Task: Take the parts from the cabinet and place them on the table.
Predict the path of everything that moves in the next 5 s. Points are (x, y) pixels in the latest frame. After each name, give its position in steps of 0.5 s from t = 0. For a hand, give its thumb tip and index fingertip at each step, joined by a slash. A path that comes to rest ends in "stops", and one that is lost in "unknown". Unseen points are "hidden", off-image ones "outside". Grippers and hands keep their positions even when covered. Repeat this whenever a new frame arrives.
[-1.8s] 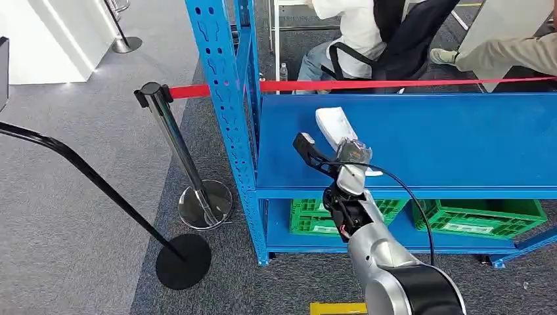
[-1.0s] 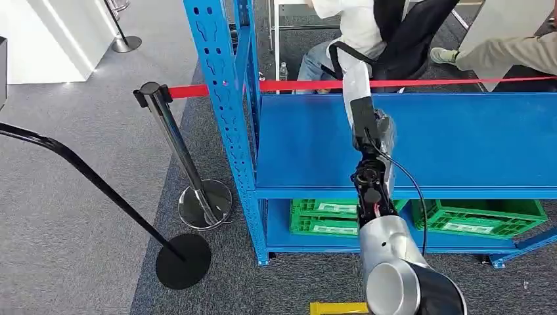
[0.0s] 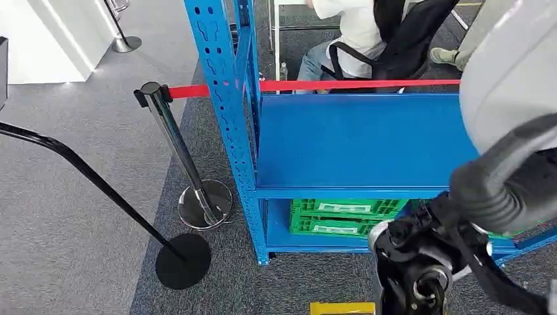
white plastic part: (527, 78) (509, 100) (477, 94) (471, 95) (468, 95) (469, 93) (469, 89) (469, 87) stops
right robot hand: (556, 117)/(556, 144) (533, 196)/(556, 196) (465, 188)/(518, 176) (448, 192)/(499, 176) (441, 191)/(490, 174) (443, 189)/(491, 172) (440, 181)/(488, 165) (435, 176)/(482, 160) (431, 173)/(477, 158) stops

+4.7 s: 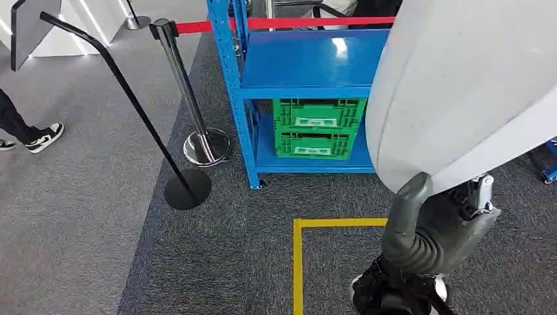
right robot hand: (425, 176)/(471, 159) (431, 175)/(477, 159) (436, 174)/(482, 159) (442, 173)/(488, 159) (439, 179)/(485, 164) (437, 183)/(483, 167) (434, 182)/(481, 166) (431, 179)/(474, 163) (426, 176)/(469, 159) (428, 181)/(472, 165) (430, 186)/(473, 170)

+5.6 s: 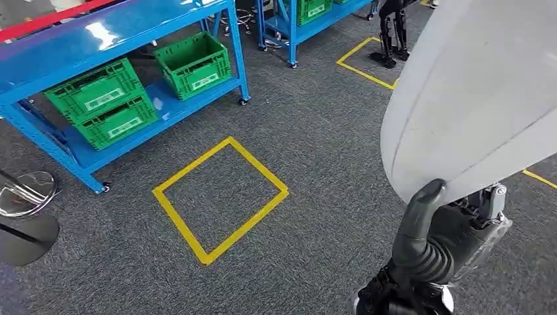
white plastic part: (475, 91) (477, 90) (477, 90) (473, 88) (467, 86) (463, 84) (463, 85) (461, 87) (472, 90) (483, 93) (491, 96)
right robot hand: (441, 182)/(483, 167) (445, 180)/(486, 165) (446, 178)/(488, 163) (441, 175)/(483, 159) (432, 171)/(474, 155) (427, 170)/(468, 152) (426, 171)/(467, 154) (424, 173)/(464, 157) (438, 179)/(480, 164) (452, 184)/(496, 171) (461, 189)/(506, 177)

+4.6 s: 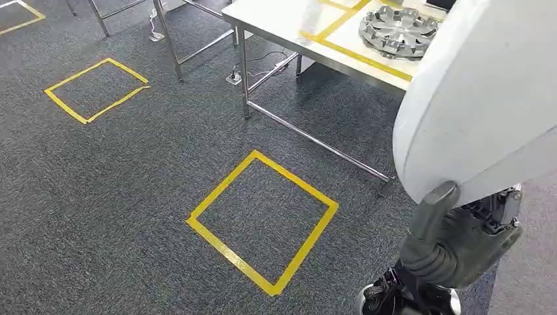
white plastic part: (486, 94) (492, 97) (495, 99) (497, 100) (499, 102) (502, 104) (505, 106) (505, 107) (506, 107) (503, 105) (499, 105)
right robot hand: (454, 185)/(499, 172) (463, 190)/(507, 178) (467, 192)/(512, 181) (468, 193)/(513, 182) (472, 196)/(515, 185) (476, 201)/(520, 191) (481, 206)/(527, 197) (483, 206)/(529, 198) (485, 206)/(531, 198) (480, 204)/(527, 193) (475, 203)/(522, 192)

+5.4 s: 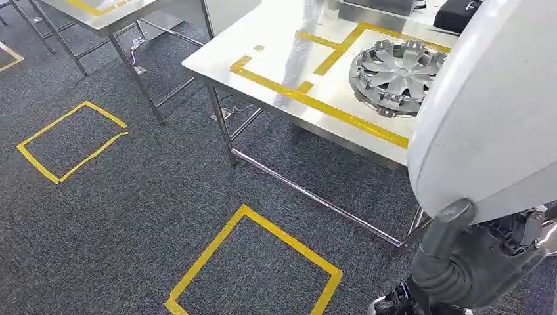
white plastic part: (496, 104) (494, 107) (492, 106) (491, 105) (490, 107) (488, 107) (485, 106) (483, 105) (482, 105) (414, 84) (347, 62)
right robot hand: (470, 203)/(518, 191) (466, 208)/(513, 196) (462, 206)/(509, 194) (461, 205)/(507, 193) (460, 208)/(507, 196) (457, 208)/(504, 195) (454, 207)/(500, 194) (451, 206)/(497, 192) (449, 204)/(495, 190) (403, 161)/(443, 148) (354, 112)/(384, 99)

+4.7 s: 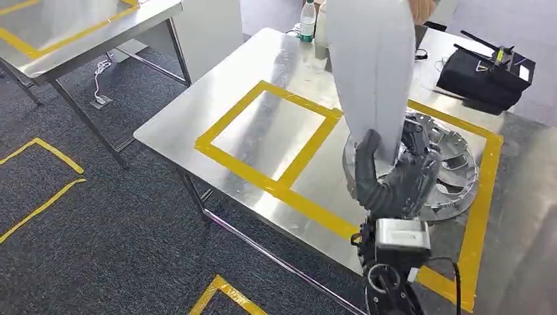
white plastic part: (370, 70) (332, 57) (319, 51) (313, 53) (303, 50) (296, 45) (297, 63) (291, 78) (276, 100) (286, 134) (288, 147)
right robot hand: (373, 132)/(409, 120) (341, 98)/(367, 84) (332, 97)/(358, 82) (326, 99)/(350, 84) (317, 90)/(338, 76) (304, 69)/(319, 53) (298, 79)/(312, 62) (288, 89)/(299, 71) (274, 110)/(283, 93) (284, 143)/(295, 127) (286, 158)/(296, 144)

